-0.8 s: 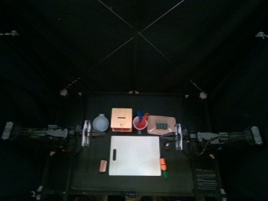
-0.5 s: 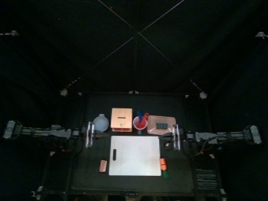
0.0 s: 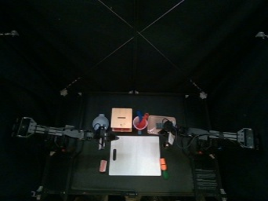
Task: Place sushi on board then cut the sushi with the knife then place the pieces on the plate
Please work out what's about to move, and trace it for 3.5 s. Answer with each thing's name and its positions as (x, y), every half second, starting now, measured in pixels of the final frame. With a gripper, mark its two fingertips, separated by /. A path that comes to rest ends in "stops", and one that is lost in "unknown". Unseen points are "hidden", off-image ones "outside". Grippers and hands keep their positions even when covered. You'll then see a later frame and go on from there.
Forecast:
dark green sushi roll: (162, 126) (162, 126) (162, 126) (162, 126) (162, 126) (159, 129) (153, 137) (147, 145)
right gripper: (158, 134)/(158, 133) (156, 129)/(158, 123) (157, 129)/(159, 122) (159, 129)/(160, 122) (160, 129)/(161, 123) (158, 131)/(159, 126) (152, 139)/(154, 134) (146, 147)/(150, 144)

